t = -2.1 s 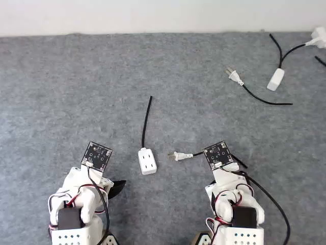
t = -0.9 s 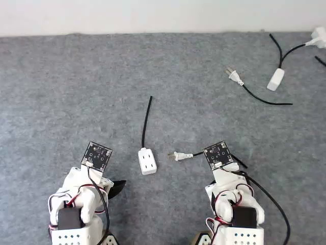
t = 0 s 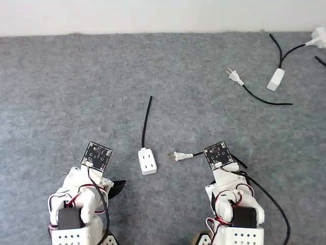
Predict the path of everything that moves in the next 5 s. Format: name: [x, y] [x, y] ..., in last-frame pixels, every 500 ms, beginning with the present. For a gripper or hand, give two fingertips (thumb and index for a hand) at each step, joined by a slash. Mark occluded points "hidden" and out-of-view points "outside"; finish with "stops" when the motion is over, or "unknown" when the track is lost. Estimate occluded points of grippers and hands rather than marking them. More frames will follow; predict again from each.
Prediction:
left gripper: [63, 174]/[126, 180] [63, 174]/[126, 180] [63, 174]/[126, 180] [67, 170]/[125, 179] [85, 151]/[120, 175] [96, 131]/[115, 165] [78, 108]/[107, 127] [62, 95]/[66, 96] [59, 98]/[65, 96] [42, 99]/[80, 103] [98, 108]/[138, 131]
right gripper: [212, 183]/[240, 171] [212, 183]/[240, 171] [212, 183]/[240, 171] [214, 181]/[243, 170] [222, 172]/[256, 161] [228, 165]/[263, 155] [221, 168]/[253, 159] stops

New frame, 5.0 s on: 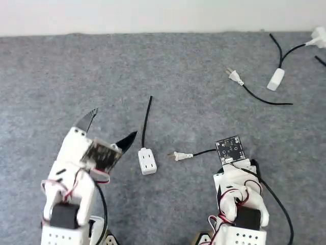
white plug with black cord: [203, 155] [203, 155] [203, 155] [203, 154] [203, 150] [203, 144] [203, 145] [204, 144] [206, 133] [192, 122] [194, 116]
left gripper: [98, 108]/[138, 131] [83, 104]/[134, 117] [62, 102]/[119, 104] [57, 104]/[114, 104] [52, 106]/[109, 103] [53, 108]/[110, 104] [53, 110]/[110, 107] [55, 109]/[112, 106] [65, 101]/[122, 103] [88, 88]/[143, 101] [107, 91]/[153, 111]
right gripper: [221, 169]/[252, 160] [202, 175]/[225, 142] [191, 175]/[197, 146] [183, 169]/[187, 144] [183, 153]/[187, 134] [184, 148]/[185, 137] [184, 148]/[185, 141] [185, 146]/[186, 140] [182, 130]/[183, 124] [166, 117]/[169, 111] [164, 110]/[167, 104]

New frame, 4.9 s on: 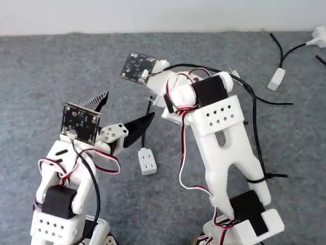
white plug with black cord: [194, 116] hidden hidden hidden hidden hidden [177, 141] [177, 141] hidden hidden hidden
left gripper: [108, 91]/[155, 112] [102, 90]/[148, 108] [105, 95]/[148, 112] [108, 104]/[148, 121] [101, 105]/[144, 122] [92, 103]/[139, 120] [86, 102]/[136, 119] [92, 104]/[138, 120] [92, 104]/[138, 121] [90, 104]/[136, 120] [89, 104]/[134, 118]
right gripper: [167, 108]/[170, 102] [155, 115]/[158, 109] [157, 119]/[161, 112] [151, 127]/[154, 121] [149, 130]/[153, 124] [150, 131]/[154, 124] [151, 131]/[154, 125] [150, 133]/[154, 126] [150, 140]/[156, 126] [160, 133]/[169, 117] [171, 126]/[182, 108]

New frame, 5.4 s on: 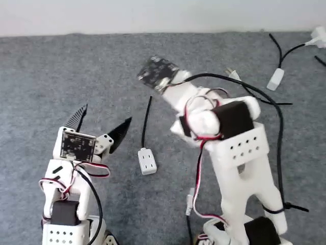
white plug with black cord: [189, 215] [187, 215] [187, 215] [187, 215] [187, 215] [187, 214] [187, 214] [187, 214] [180, 217] [172, 222] hidden
left gripper: [88, 104]/[132, 117] [66, 101]/[106, 105] [69, 102]/[108, 106] [72, 103]/[112, 106] [75, 103]/[114, 107] [77, 103]/[115, 108] [77, 103]/[115, 108] [76, 103]/[115, 108] [80, 104]/[119, 110] stops
right gripper: [179, 121]/[193, 101] [185, 151]/[198, 133] [182, 166]/[195, 148] [181, 178]/[195, 161] stops
hand on the right: outside outside outside outside outside outside outside [180, 222]/[188, 215] [175, 235]/[184, 228] [180, 236]/[185, 228] outside

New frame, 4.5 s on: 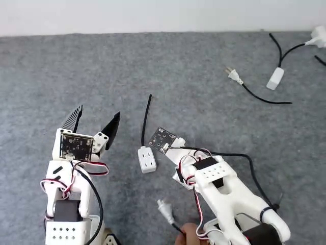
white plug with black cord: [172, 222] hidden hidden [278, 144] [257, 149] [223, 157] [202, 162] stops
right gripper: [181, 177]/[195, 160] [181, 177]/[195, 160] [181, 177]/[195, 160] [181, 177]/[195, 160] [181, 177]/[195, 160] [181, 177]/[195, 160] [181, 177]/[195, 160] [181, 176]/[194, 160] [182, 171]/[196, 155] [193, 155]/[207, 140] [197, 148]/[211, 133]
hand on the right: [180, 236]/[185, 228] outside outside [270, 155]/[251, 130] [263, 165]/[246, 144] [252, 181]/[238, 166] [275, 226]/[270, 207] outside outside outside outside

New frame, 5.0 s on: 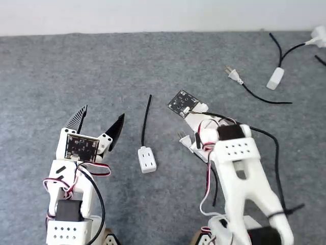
white plug with black cord: [202, 162] [202, 162] [202, 162] [202, 162] [202, 162] [202, 162] [202, 162] [202, 163] [202, 163] [207, 149] [201, 146]
left gripper: [87, 105]/[125, 113] [87, 105]/[125, 113] [87, 105]/[125, 113] [87, 105]/[125, 113] [87, 105]/[125, 113] [87, 105]/[125, 113] [87, 105]/[125, 113] [87, 105]/[125, 113] [88, 105]/[125, 113] [87, 105]/[125, 114] [101, 109]/[139, 123]
right gripper: [197, 148]/[211, 133] [185, 152]/[199, 138] [180, 156]/[194, 141] [187, 153]/[201, 140] [184, 152]/[198, 140] [184, 153]/[197, 141] [184, 153]/[196, 142] [185, 150]/[193, 143] [186, 149]/[192, 145] [191, 133]/[197, 128] [183, 129]/[188, 124]

